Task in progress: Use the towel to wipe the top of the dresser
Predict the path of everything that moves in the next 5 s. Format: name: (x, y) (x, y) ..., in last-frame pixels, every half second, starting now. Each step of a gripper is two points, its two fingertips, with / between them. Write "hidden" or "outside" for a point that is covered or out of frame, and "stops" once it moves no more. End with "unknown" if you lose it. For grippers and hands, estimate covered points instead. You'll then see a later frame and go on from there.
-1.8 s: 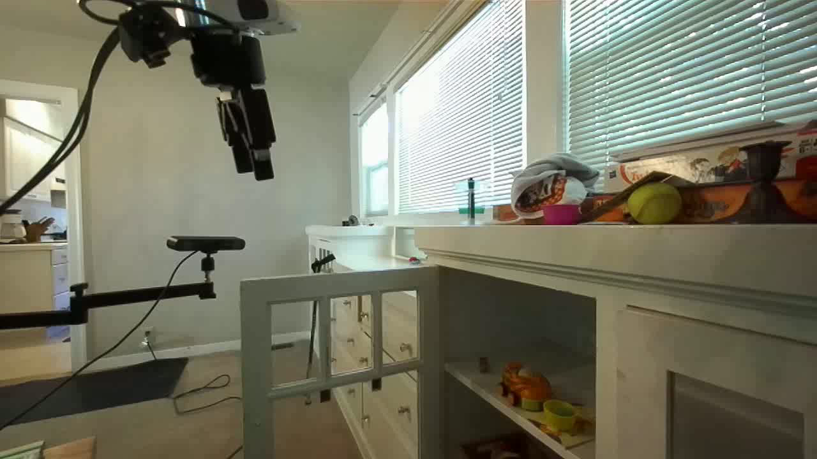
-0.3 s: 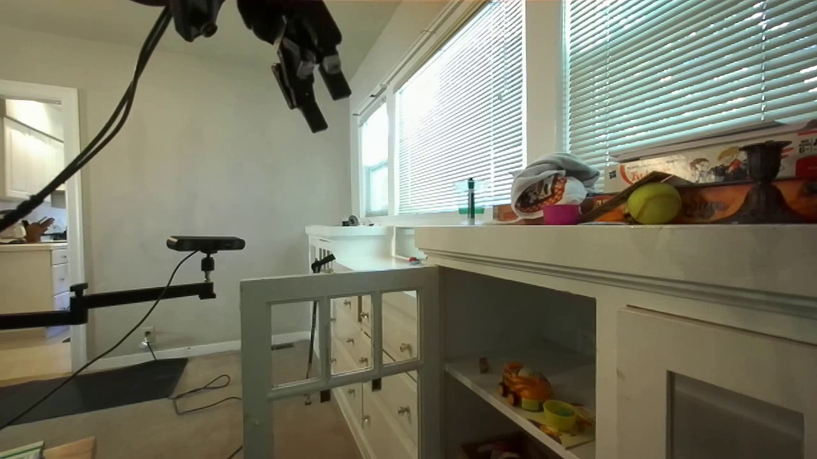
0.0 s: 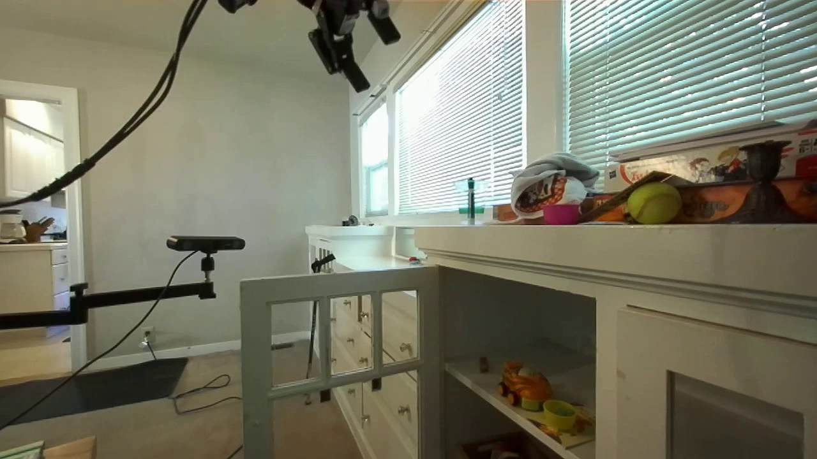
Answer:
gripper: (395, 39)/(368, 86) (418, 26)/(388, 73) (424, 21)/(393, 69) outside/(437, 40) outside/(448, 18) outside/(458, 11) outside/(461, 19) (527, 34)/(482, 57) (568, 56)/(520, 77) (559, 103)/(513, 115) (551, 112)/(507, 121)

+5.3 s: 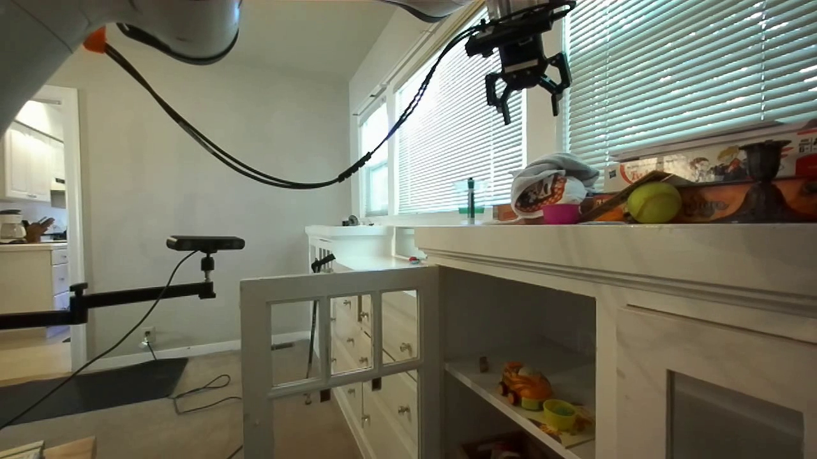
white towel with orange print: (551, 186) (551, 186) (551, 186) (551, 186) (551, 188) (551, 189) (551, 188) (551, 186) (546, 177) (535, 162) (521, 175)
gripper: (556, 116)/(512, 125) (580, 153)/(534, 161) (561, 147)/(520, 160) (562, 156)/(521, 168) (562, 173)/(526, 183) (558, 178)/(532, 185) (552, 181)/(538, 184) (547, 182)/(543, 183) (541, 158)/(537, 159) (530, 112)/(526, 114) (500, 130)/(496, 131)

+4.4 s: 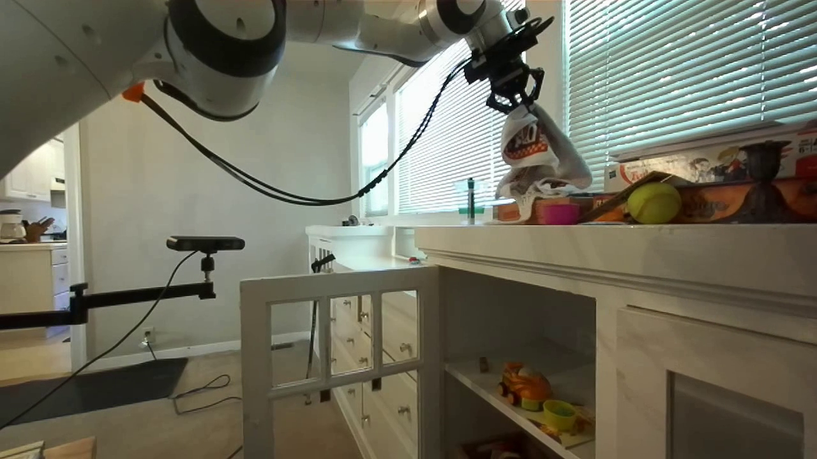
white towel with orange print: (537, 159) (524, 172) (510, 185) (501, 197) (508, 207) (515, 216) (522, 224) (513, 218) (501, 211) (502, 215) (511, 214)
gripper: (533, 121)/(529, 123) (504, 123)/(500, 125) (495, 156)/(491, 156) (497, 195)/(493, 195) (500, 217)/(496, 216) (521, 221)/(517, 220) (546, 218)/(541, 218) (525, 219)/(521, 220) (496, 217)/(492, 216) (508, 222)/(504, 221) (538, 220)/(533, 220)

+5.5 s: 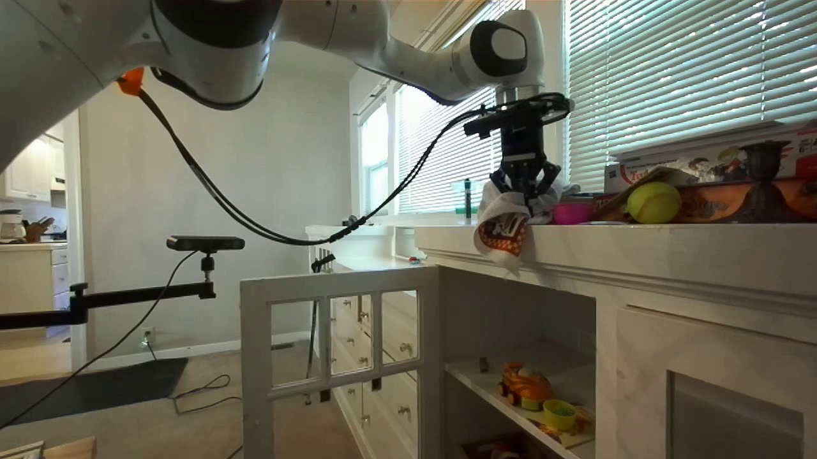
white towel with orange print: (511, 214) (486, 213) (483, 213) (488, 213) (495, 211) (504, 194) (512, 178) (534, 185) (532, 190) stops
gripper: (529, 220)/(525, 220) (494, 215)/(490, 215) (493, 217)/(489, 216) (513, 220)/(508, 219) (526, 218)/(521, 217) (519, 179)/(515, 180) (530, 136)/(526, 138) (572, 155)/(566, 159) (575, 156)/(547, 172) (508, 131)/(472, 145) (478, 122)/(448, 132)

